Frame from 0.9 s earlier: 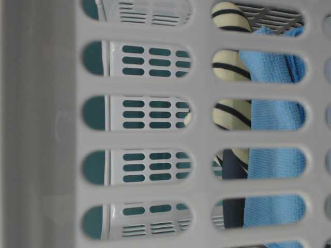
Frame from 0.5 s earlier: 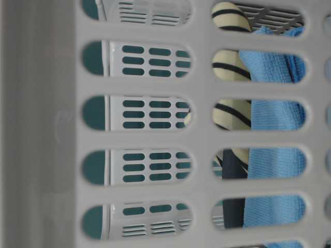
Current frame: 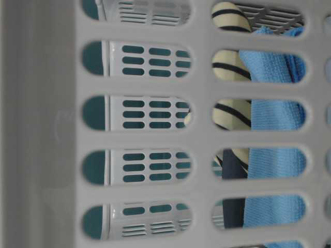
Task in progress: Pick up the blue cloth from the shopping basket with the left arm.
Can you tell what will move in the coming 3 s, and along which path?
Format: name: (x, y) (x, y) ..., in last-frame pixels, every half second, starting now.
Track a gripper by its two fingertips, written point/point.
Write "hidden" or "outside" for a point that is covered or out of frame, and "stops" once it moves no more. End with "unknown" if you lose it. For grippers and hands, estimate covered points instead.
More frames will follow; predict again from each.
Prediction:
blue cloth: (277, 141) (277, 141) (278, 141) (206, 137) (134, 133) hidden hidden
gripper: outside (146, 124)/(150, 136) (281, 126)/(285, 137) (209, 124)/(213, 136) (137, 123)/(140, 134) outside outside

